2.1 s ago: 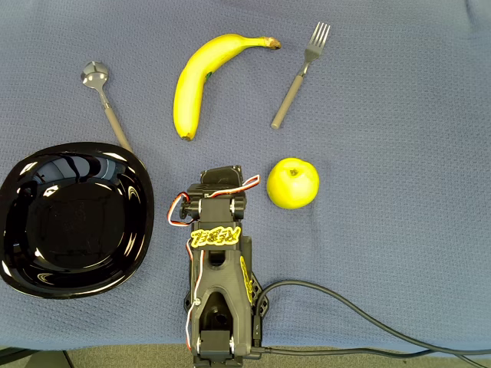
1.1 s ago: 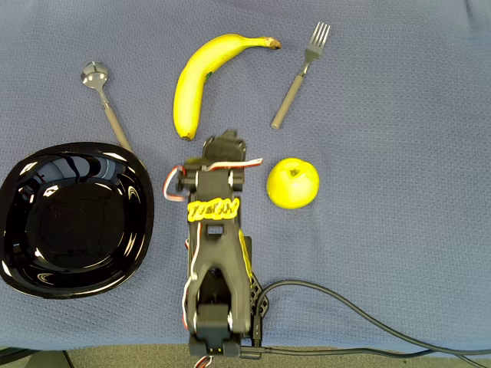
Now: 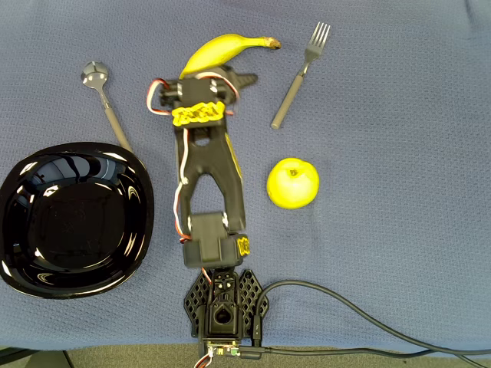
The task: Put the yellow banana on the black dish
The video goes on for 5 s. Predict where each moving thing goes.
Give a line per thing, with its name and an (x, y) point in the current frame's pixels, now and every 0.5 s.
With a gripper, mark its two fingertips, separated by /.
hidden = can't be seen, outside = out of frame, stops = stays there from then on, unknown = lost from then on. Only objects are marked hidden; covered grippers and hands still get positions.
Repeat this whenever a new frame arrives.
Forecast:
yellow banana: (207, 72) (207, 72) (207, 72) (207, 72) (209, 72) (209, 72) (207, 72) (207, 70) (201, 66) (189, 48) (182, 38)
black robot gripper: (186, 99)/(242, 84) (169, 79)/(229, 67) (169, 86)/(227, 77) (169, 91)/(221, 84) (174, 91)/(220, 85) (172, 93)/(215, 87) (170, 98)/(208, 92) (173, 97)/(202, 93) (169, 94)/(197, 90) (157, 80)/(186, 75) (151, 74)/(182, 69)

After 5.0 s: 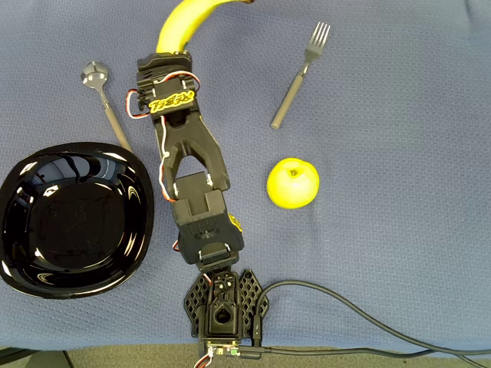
yellow banana: (182, 38) (152, 45) (106, 80) (55, 122) (42, 157) (60, 193) (58, 210) (59, 216) (61, 218) (62, 219) (67, 219)
black robot gripper: (151, 74)/(182, 69) (124, 83)/(154, 75) (85, 117)/(113, 105) (44, 157)/(68, 140) (38, 192)/(60, 172) (60, 227)/(77, 205) (61, 242)/(76, 219) (64, 247)/(78, 223) (68, 248)/(80, 224) (69, 249)/(81, 224) (65, 251)/(79, 220)

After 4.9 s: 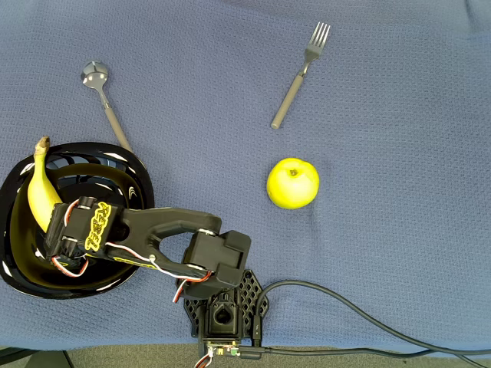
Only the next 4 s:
black robot gripper: (67, 250)/(81, 220) (58, 253)/(72, 218) (47, 222)/(52, 187) (69, 179)/(65, 153) (150, 146)/(147, 134) (199, 146)/(198, 138) (216, 163)/(217, 155) (226, 170)/(228, 161) (225, 172)/(228, 162)

